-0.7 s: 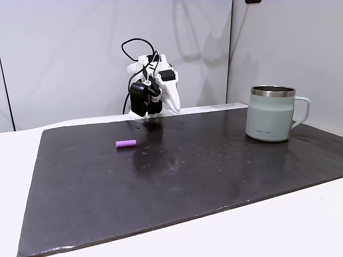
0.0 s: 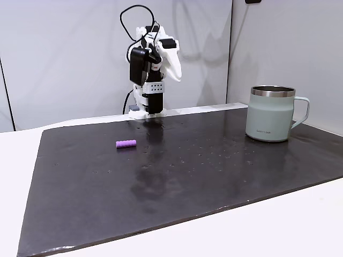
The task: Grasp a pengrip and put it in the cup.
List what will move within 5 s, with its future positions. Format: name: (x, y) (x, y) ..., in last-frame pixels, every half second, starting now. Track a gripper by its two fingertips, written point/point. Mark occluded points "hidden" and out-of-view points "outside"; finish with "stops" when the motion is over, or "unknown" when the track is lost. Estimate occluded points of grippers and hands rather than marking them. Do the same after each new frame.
purple pen grip: (126, 143) (126, 143) (126, 143) (126, 143) (126, 143) (126, 143) (120, 137) (126, 70) (184, 56) (237, 53) (263, 58)
white robot gripper: (180, 81)/(177, 80) (154, 72)/(153, 71) (134, 73)/(131, 71) (131, 110)/(124, 108) (130, 131)/(123, 127) (129, 148)/(124, 142) (121, 140)/(119, 136) (127, 70)/(125, 69) (186, 56)/(182, 56) (240, 53)/(233, 54) (266, 57)/(259, 58)

